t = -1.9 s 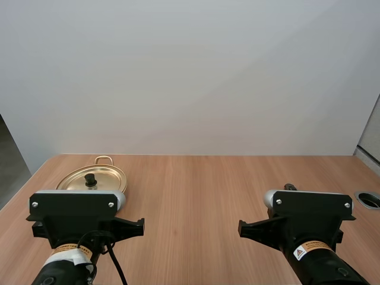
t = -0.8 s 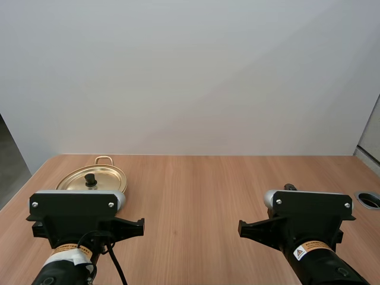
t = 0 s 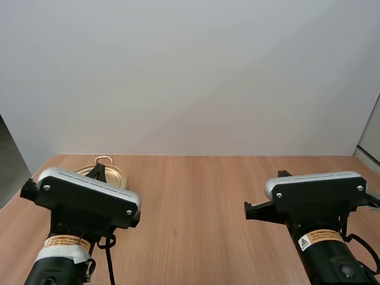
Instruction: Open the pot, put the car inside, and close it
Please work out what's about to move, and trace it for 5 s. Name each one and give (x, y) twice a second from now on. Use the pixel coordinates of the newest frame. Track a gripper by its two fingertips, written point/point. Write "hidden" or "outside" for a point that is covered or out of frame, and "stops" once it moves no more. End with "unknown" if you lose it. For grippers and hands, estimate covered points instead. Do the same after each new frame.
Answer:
robot's left gripper: (101, 170)/(101, 170) (80, 100)/(80, 100) (73, 84)/(73, 84) (71, 114)/(87, 118) (77, 140)/(110, 144) (84, 159)/(115, 162) (86, 173)/(115, 177) (85, 171)/(114, 176) (81, 170)/(110, 174) (81, 173)/(110, 178) (85, 182)/(110, 187)
robot's right gripper: (285, 176)/(285, 176) (290, 109)/(290, 109) (289, 93)/(289, 93) (294, 108)/(308, 104) (293, 137)/(325, 127) (295, 141)/(328, 131) (296, 143)/(329, 133) (297, 145)/(330, 135) (299, 147)/(332, 137) (301, 151)/(335, 140) (302, 152)/(336, 141)

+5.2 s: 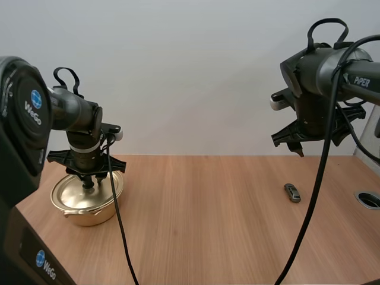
gold lid with black knob: (87, 189) (84, 167) (69, 118) (62, 90) (67, 105) (61, 111) (59, 114) (58, 114) (58, 114) (43, 87) (25, 53)
dark gray toy car: (292, 193) (292, 193) (292, 193) (292, 193) (292, 193) (292, 193) (292, 193) (292, 193) (293, 194) (286, 162) (278, 122)
robot's left gripper: (88, 184)/(105, 187) (85, 156)/(96, 158) (66, 96)/(80, 98) (58, 70)/(75, 74) (63, 83)/(80, 86) (60, 92)/(77, 95) (57, 92)/(73, 95) (57, 90)/(73, 93) (57, 92)/(73, 95) (43, 71)/(62, 75) outside/(23, 24)
robot's right gripper: (302, 152)/(336, 141) (302, 152)/(336, 141) (296, 141)/(326, 131) (285, 173)/(313, 166) (295, 190)/(323, 185) (282, 181)/(308, 181) (278, 199)/(303, 199) (285, 220)/(311, 220) (285, 217)/(303, 217) (286, 202)/(299, 202) (276, 124)/(289, 123)

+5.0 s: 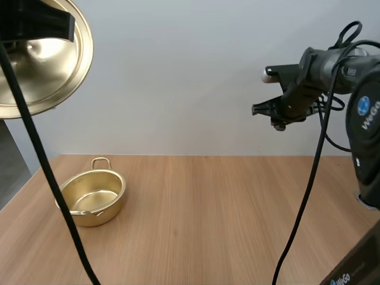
gold lid with black knob: (25, 53) (8, 51) (0, 50) (0, 49) (0, 49) (0, 49) (0, 49) (0, 50) (4, 63) (15, 94) (55, 129)
dark gray toy car: (278, 122) (218, 118) (168, 135) (137, 156) (110, 175) (97, 183) (95, 192) (95, 191) (98, 198) stops
robot's left gripper: outside/(23, 24) outside outside outside outside outside outside outside outside outside (56, 115)/(73, 119)
robot's right gripper: (276, 124)/(289, 123) (210, 120)/(223, 118) (154, 137)/(166, 132) (138, 158)/(149, 152) (97, 175)/(108, 166) (85, 183)/(95, 175) (87, 196)/(97, 188) (82, 191)/(102, 177) (81, 165)/(100, 150) (134, 119)/(134, 119) (222, 84)/(222, 84)

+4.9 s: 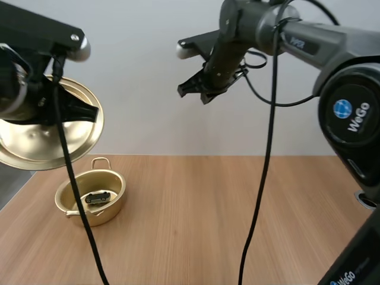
gold lid with black knob: (46, 122) (81, 147) (87, 164) (91, 181) (90, 189) stops
robot's left gripper: (33, 97)/(53, 102) (79, 130)/(93, 133) (91, 156)/(103, 157) (93, 171)/(105, 172) (86, 174)/(97, 175) (88, 176)/(100, 176) (89, 180)/(100, 181) (90, 185)/(101, 185) (77, 172)/(105, 177) (73, 135)/(94, 140) (91, 120)/(91, 120)
robot's right gripper: (201, 102)/(201, 102) (251, 29)/(251, 29) outside outside outside outside outside outside outside outside outside

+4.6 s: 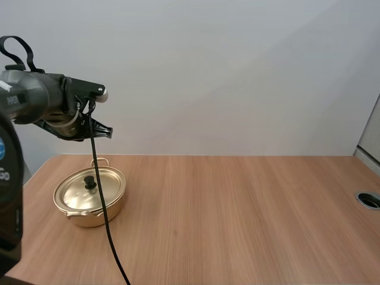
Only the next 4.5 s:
robot's left gripper: (81, 134)/(84, 135) (97, 126)/(97, 126) (121, 114)/(122, 114) (97, 98)/(97, 98) (99, 127)/(99, 127) (105, 176)/(105, 176) (114, 202)/(114, 202) stops
robot's right gripper: outside outside (336, 83)/(336, 83) (297, 136)/(297, 136) (276, 166)/(276, 166) (276, 184)/(276, 184) (275, 193)/(275, 193) (280, 205)/(280, 205) (281, 211)/(281, 211) (281, 212)/(281, 212)

